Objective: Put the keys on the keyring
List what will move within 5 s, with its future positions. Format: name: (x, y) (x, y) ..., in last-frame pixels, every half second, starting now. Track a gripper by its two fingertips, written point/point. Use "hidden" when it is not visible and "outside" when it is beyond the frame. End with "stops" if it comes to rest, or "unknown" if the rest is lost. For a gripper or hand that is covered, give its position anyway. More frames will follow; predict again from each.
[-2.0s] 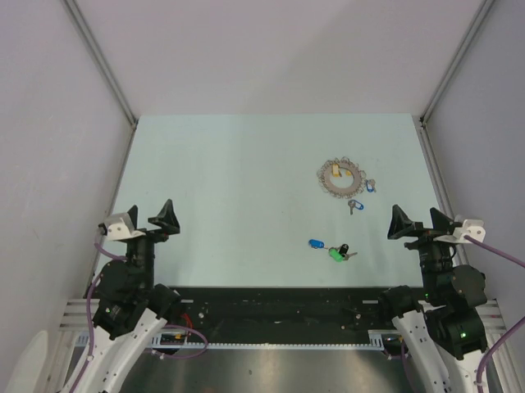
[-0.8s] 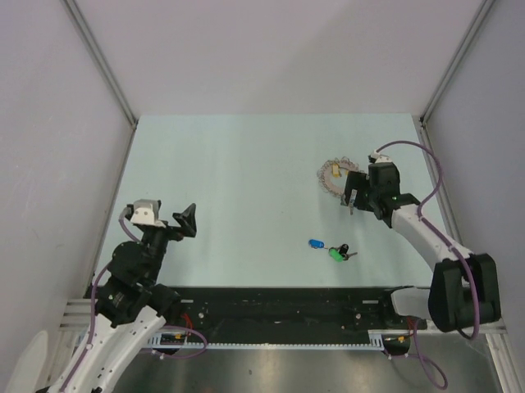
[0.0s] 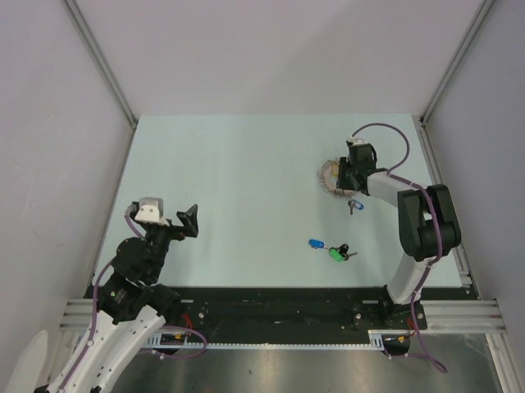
large metal keyring disc with small rings and tagged keys: (341, 178) (337, 179) (315, 193) (272, 227) (262, 235) (262, 233) (261, 231) (257, 222) stops
robot's left gripper: (164, 201)/(195, 204) (164, 201)/(195, 204) (164, 201)/(195, 204) (162, 201)/(194, 204) (162, 201)/(194, 204) (163, 201)/(195, 204) (165, 202)/(197, 205) (192, 204)/(220, 205) (234, 220)/(257, 222) (249, 232)/(261, 233) (258, 235)/(263, 235)
robot's right gripper: (339, 184)/(345, 184) (341, 190)/(341, 190) (298, 204)/(298, 204) (255, 243)/(255, 243) (258, 242)/(268, 230) (272, 261)/(287, 258) (264, 237)/(279, 241) (267, 208)/(285, 208) (310, 198)/(336, 197) (329, 201)/(357, 201) (333, 204)/(361, 205)

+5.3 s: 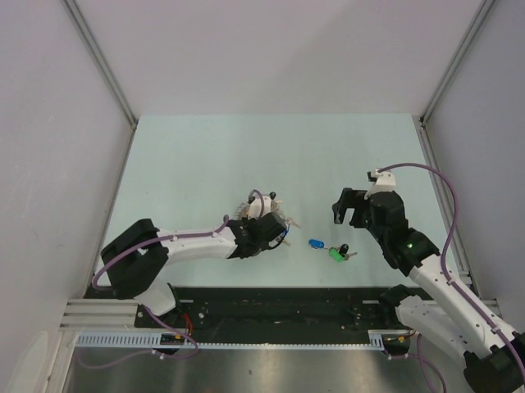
large metal keyring disc with small rings and tagged keys: (258, 222) (258, 222) (258, 222) (257, 221) (254, 219) (244, 204) (260, 201) (266, 215) (271, 226) stops
robot's left gripper: (258, 238)/(261, 238) (257, 239)/(260, 239) (257, 240)/(261, 241) (259, 240)/(259, 240) (250, 220)/(250, 220) (231, 191)/(231, 191) (254, 192)/(254, 192) (263, 198)/(263, 198) (267, 200)/(267, 200) stops
robot's right gripper: (335, 206)/(363, 206) (335, 206)/(364, 206) (335, 208)/(363, 209) (333, 208)/(361, 208) (324, 210)/(349, 205) (293, 214)/(308, 200) (281, 209)/(290, 189) (278, 201)/(280, 187) (272, 203)/(272, 195) (272, 205)/(271, 202) (270, 207)/(270, 206)

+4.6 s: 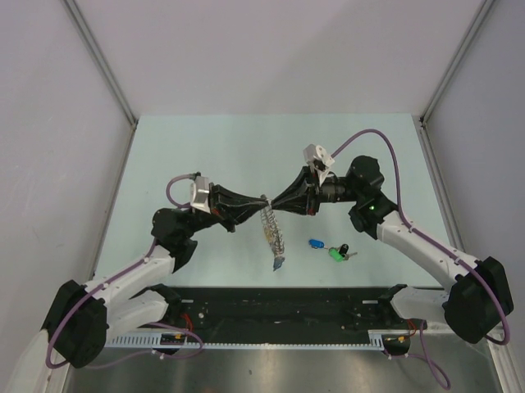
large metal keyring disc with small rings and tagged keys: (272, 228) (268, 228) (267, 223) (270, 223) (273, 218) (274, 218) (269, 225) (264, 218) (261, 210) (247, 238) (249, 237)
robot's left gripper: (267, 201)/(267, 201) (267, 201)/(267, 201) (267, 202)/(267, 202) (267, 203)/(267, 203) (267, 202)/(267, 202) (268, 205)/(268, 205) (267, 202)/(268, 206) (221, 180)/(242, 194) (181, 199)/(210, 208) (174, 204)/(204, 213) (171, 203)/(202, 211)
robot's right gripper: (271, 205)/(271, 203) (270, 207)/(270, 206) (270, 207)/(270, 206) (270, 208)/(270, 206) (275, 207)/(275, 202) (272, 207)/(271, 204) (271, 208)/(271, 208) (264, 203)/(264, 203) (261, 195)/(261, 195) (242, 248)/(242, 248) (236, 259)/(236, 259)

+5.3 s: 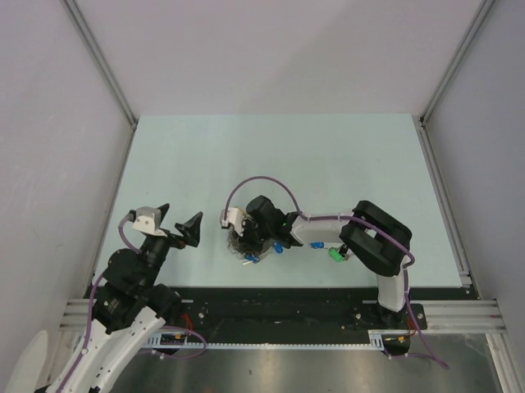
large metal keyring disc with small rings and tagged keys: (250, 236) (255, 232) (263, 216) (271, 203) (267, 215) (266, 219) (269, 222) (270, 217) (271, 207) (274, 225) (273, 232)
robot's left gripper: (170, 204)/(200, 211) (169, 204)/(200, 210) (169, 203)/(200, 211) (194, 201)/(222, 216) (235, 192)/(253, 214) (245, 194)/(258, 219) (255, 199)/(265, 223) (267, 219)/(270, 241) (259, 210)/(264, 232) (266, 200)/(271, 219) (269, 206)/(272, 224)
robot's right gripper: (239, 248)/(239, 248) (242, 247)/(242, 247) (262, 200)/(262, 200) (268, 192)/(268, 192) (268, 202)/(268, 202) (265, 207)/(265, 207) (265, 206)/(265, 206) (276, 200)/(276, 200) (276, 196)/(276, 196) (272, 205)/(272, 205) (271, 209)/(271, 209)

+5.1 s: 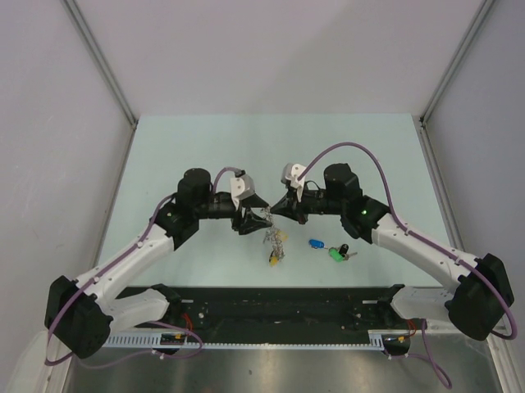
large metal keyring disc with small rings and tagged keys: (273, 234) (272, 222) (270, 217) (269, 225) (270, 231) (272, 227) (272, 228) (271, 231) (268, 228) (254, 223) (239, 219)
robot's left gripper: (268, 206)/(272, 223) (255, 201)/(264, 220) (256, 203)/(261, 219) (265, 208)/(266, 212) (268, 212)/(268, 214) (268, 212)/(269, 216) (269, 214)/(270, 216) (269, 217)/(269, 217) (264, 215)/(264, 215) (240, 202)/(240, 202) (229, 200)/(229, 200)
robot's right gripper: (271, 209)/(271, 209) (274, 209)/(274, 209) (274, 210)/(274, 210) (271, 213)/(271, 213) (272, 214)/(272, 214) (271, 214)/(271, 214) (271, 215)/(271, 215) (271, 215)/(272, 210) (290, 198)/(306, 180) (309, 222)/(329, 215) (299, 244)/(319, 235)

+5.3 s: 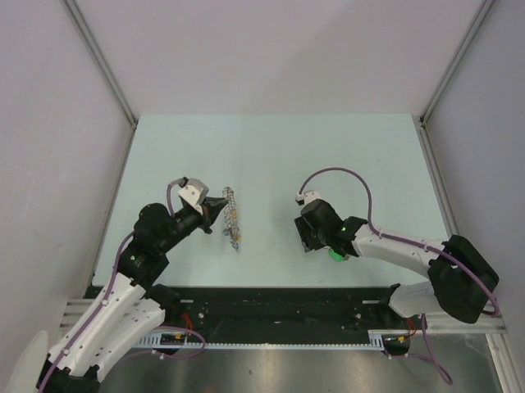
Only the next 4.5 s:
large metal keyring disc with small rings and tagged keys: (231, 216) (232, 217) (233, 218) (232, 218) (236, 220) (241, 225) (243, 227) (243, 227) (242, 226) (239, 223)
key with blue tag: hidden hidden hidden hidden hidden (293, 232) (290, 241) (297, 245) stops
robot's left gripper: (227, 199)/(227, 199) (227, 200)/(227, 200) (227, 201)/(227, 201) (227, 201)/(227, 201) (230, 203)/(230, 203) (238, 210)/(238, 210) (238, 211)/(238, 211) (238, 211)/(238, 211) (238, 210)/(238, 210) (235, 208)/(235, 208)
robot's right gripper: (303, 242)/(315, 237) (306, 244)/(311, 242) (307, 245)/(310, 243) (309, 244)/(309, 244) (298, 230)/(298, 230) (291, 218)/(291, 218) (283, 240)/(283, 240) (299, 236)/(301, 236) (291, 233)/(299, 230) (295, 243)/(299, 241)

